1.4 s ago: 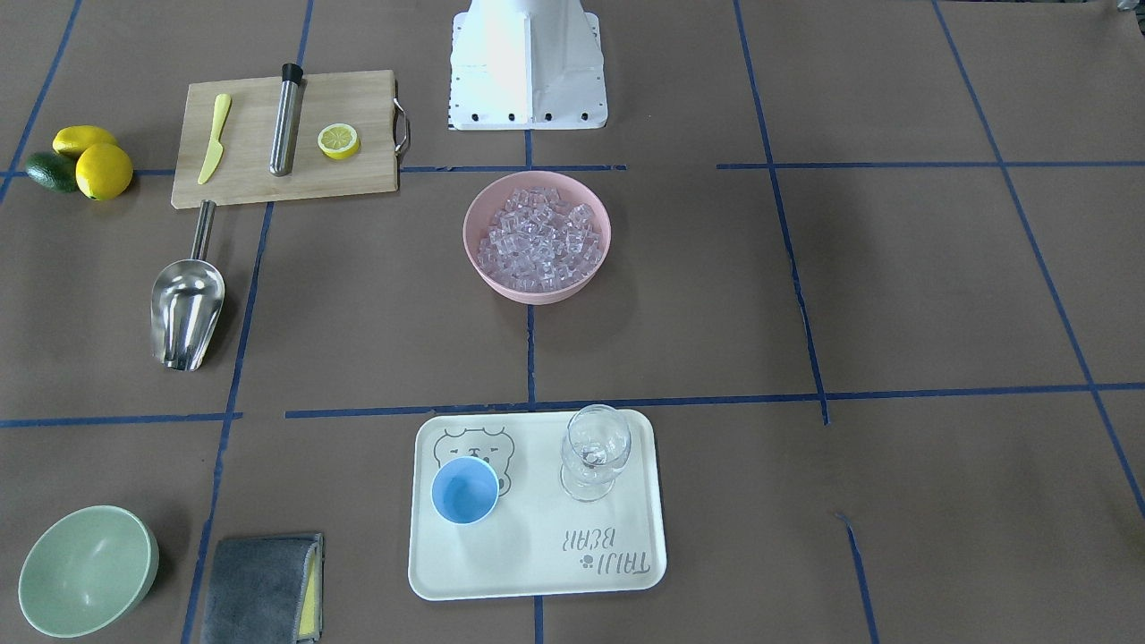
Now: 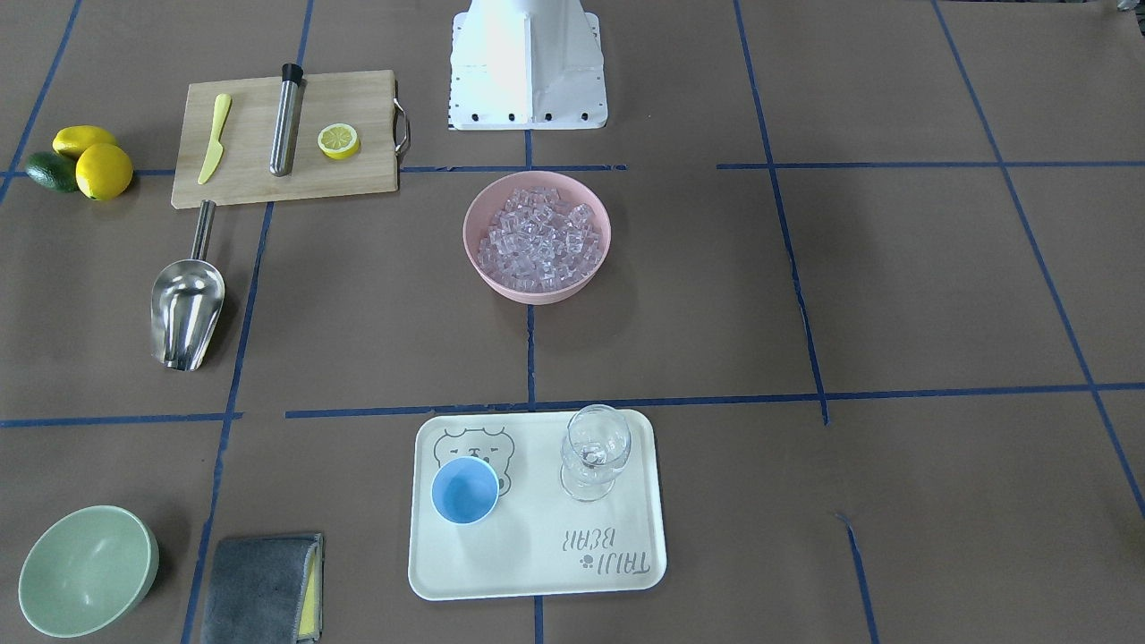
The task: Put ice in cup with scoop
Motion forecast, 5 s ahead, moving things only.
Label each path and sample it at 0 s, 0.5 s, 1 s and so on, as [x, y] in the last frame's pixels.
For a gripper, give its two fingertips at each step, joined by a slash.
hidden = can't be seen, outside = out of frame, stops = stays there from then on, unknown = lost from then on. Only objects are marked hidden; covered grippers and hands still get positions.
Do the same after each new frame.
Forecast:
robot's left gripper: outside outside [988, 295]/[932, 246] [776, 277]/[758, 218] [624, 262]/[616, 212] [630, 275]/[618, 227] [634, 275]/[621, 228] [634, 275]/[621, 227] [633, 273]/[621, 226] [630, 269]/[618, 221] [627, 260]/[617, 211]
robot's right gripper: outside outside outside [63, 248]/outside [145, 218]/[67, 223] [173, 207]/[97, 212] [201, 215]/[134, 219] [226, 229]/[165, 225] [240, 235]/[186, 228] [238, 239]/[190, 235] [234, 241]/[216, 240]

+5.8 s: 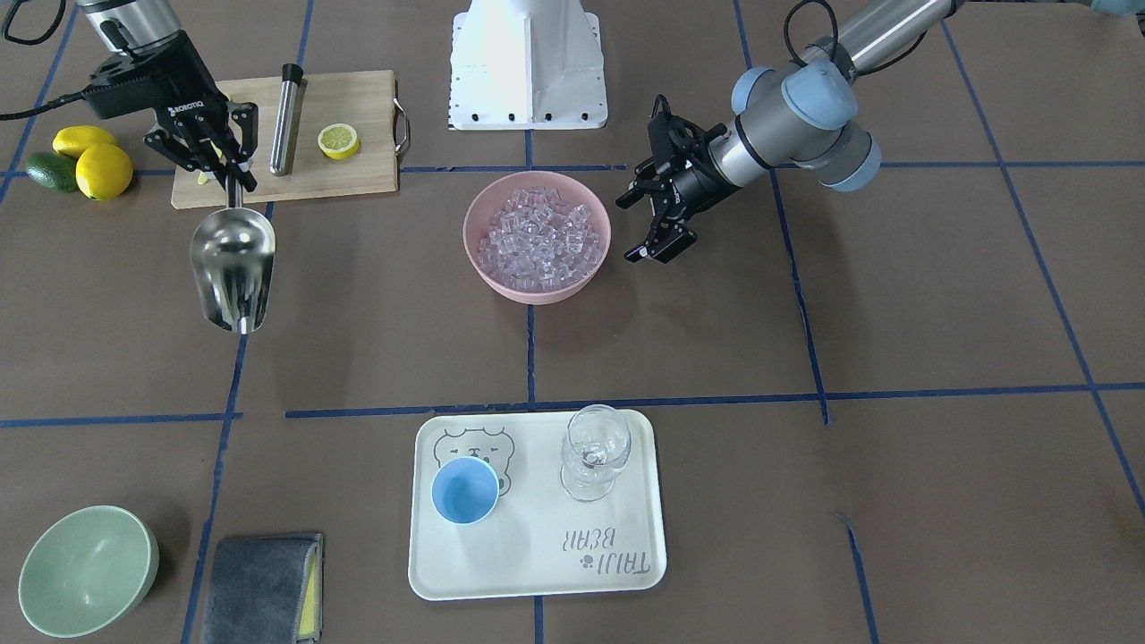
metal scoop: [233, 252] [321, 217] [411, 207] [454, 192] [469, 184] [478, 181] [481, 182] [480, 184] [480, 186] [487, 202] [491, 213]
robot's right gripper: [255, 191]/[240, 195] [301, 164]/[288, 172] [366, 155]/[353, 165] [409, 132]/[397, 142] [403, 115]/[392, 124] [426, 107]/[417, 117] [429, 109]/[420, 120] [428, 112]/[420, 123] [434, 121]/[427, 133] [450, 148]/[444, 160] [453, 179]/[447, 191]

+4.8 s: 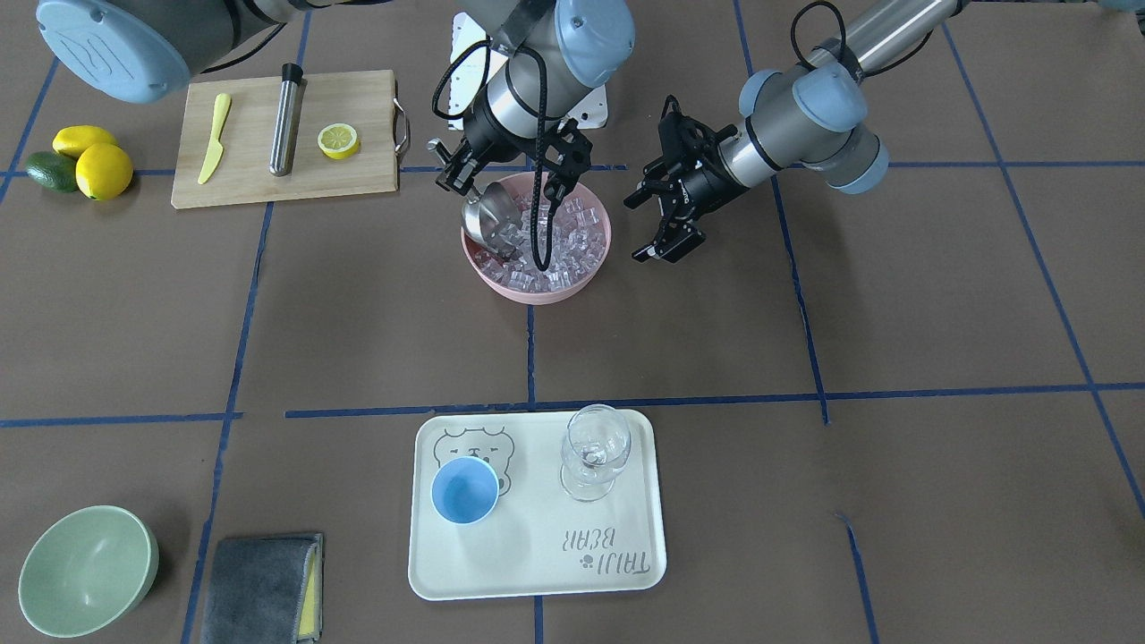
clump of clear ice cubes: [521, 238] [519, 237] [518, 236] [517, 234] [522, 233] [528, 233] [537, 234] [543, 234] [547, 234] stops
robot's right gripper: [452, 172]/[446, 183] [451, 183]/[445, 195] [451, 186]/[445, 198] [440, 185]/[434, 198] [447, 185]/[441, 198] [452, 190]/[447, 203] [457, 190]/[451, 203] [463, 199]/[457, 213] [467, 196]/[462, 210] stops

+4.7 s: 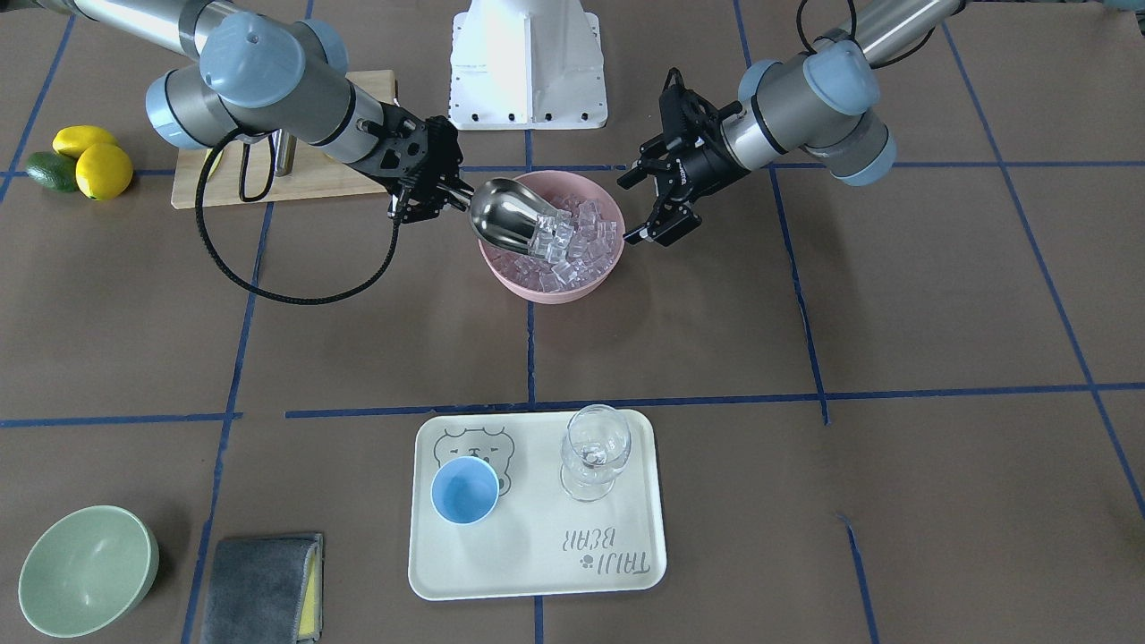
metal scoop: [506, 213] [504, 214] [500, 222] [497, 234] [475, 273] [440, 326] [415, 363] [407, 378] [399, 393] [404, 389] [409, 384]
clump of clear ice cubes: [553, 234] [554, 234] [553, 243] [550, 257] [526, 302] [486, 365] [456, 408] [443, 424] [430, 440] [444, 461] [459, 482]
robot's left gripper: [627, 242]/[620, 192] [629, 243]/[621, 192] [634, 244]/[627, 193] [648, 252]/[639, 201] [667, 269]/[654, 216] stops
robot's right gripper: [471, 192]/[465, 206] [470, 193]/[464, 207] [472, 189]/[466, 204] [469, 202]/[462, 217] [450, 240]/[441, 254] [417, 287]/[405, 300] [394, 330]/[380, 341] [386, 343]/[371, 352] [387, 339]/[371, 347] [397, 333]/[381, 341] [397, 327]/[381, 335]

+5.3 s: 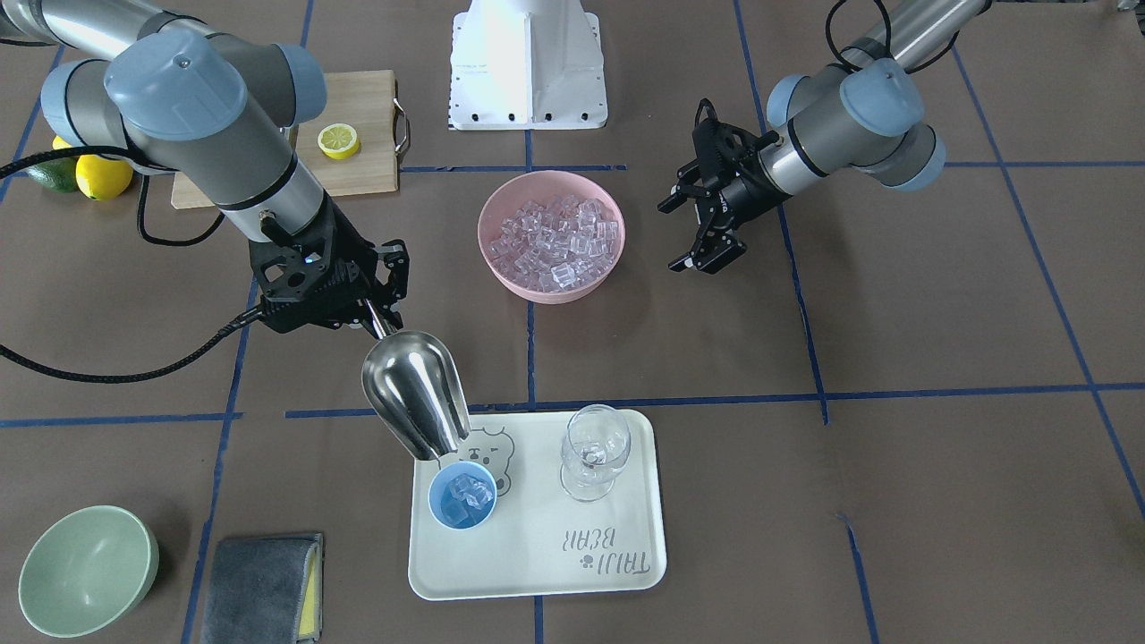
metal scoop: [412, 381] [417, 377] [377, 359] [296, 336] [202, 319] [132, 306] [125, 307] [146, 315] [161, 315] stops
robot's left gripper: [674, 269]/[661, 216] [674, 270]/[662, 216] [674, 270]/[662, 217] [674, 270]/[662, 217] [684, 276]/[671, 223] [699, 277]/[685, 224] [714, 274]/[703, 217] [718, 276]/[710, 221] [718, 277]/[711, 222] [718, 278]/[711, 222] [730, 285]/[720, 229]
robot's right gripper: [400, 325]/[383, 333] [405, 322]/[388, 329] [384, 308]/[367, 316] [296, 277]/[278, 283] [212, 264]/[196, 266] [152, 252]/[137, 253] [154, 262]/[140, 263] [175, 272]/[162, 273] [189, 276]/[176, 276] [198, 276]/[186, 276] [212, 272]/[176, 273]

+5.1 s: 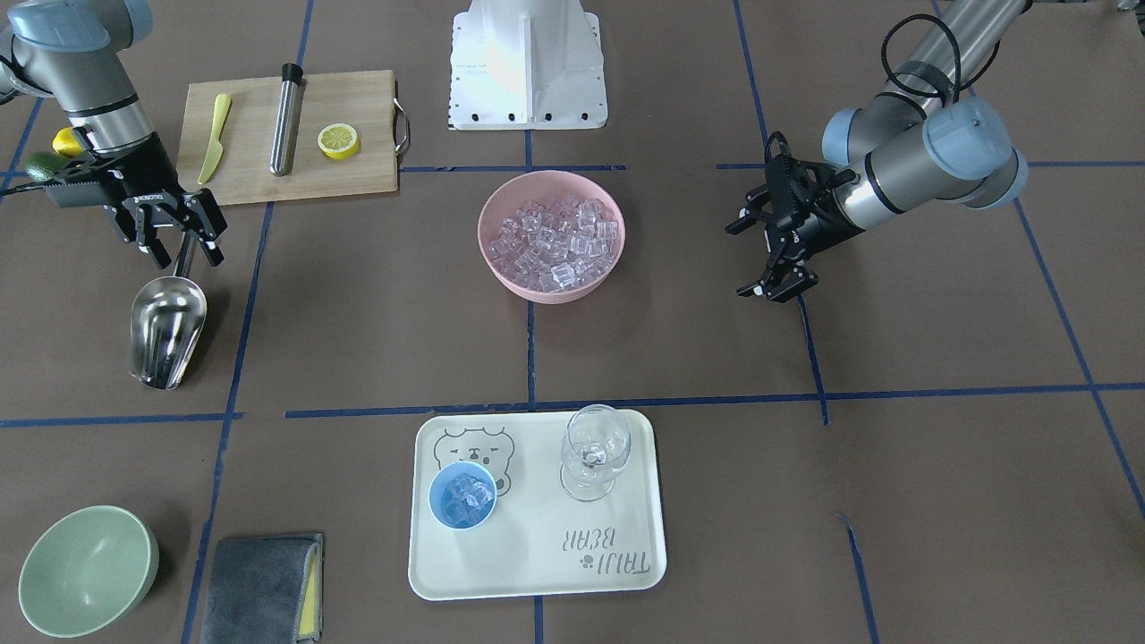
robot's left gripper: [743, 294]/[731, 237] [872, 334]/[837, 277] [1072, 321]/[1009, 277] outside/[1134, 257] outside outside outside outside outside outside outside
robot's right gripper: [218, 267]/[174, 269] [196, 258]/[138, 264] [94, 288]/[19, 294] outside outside outside outside outside outside outside outside

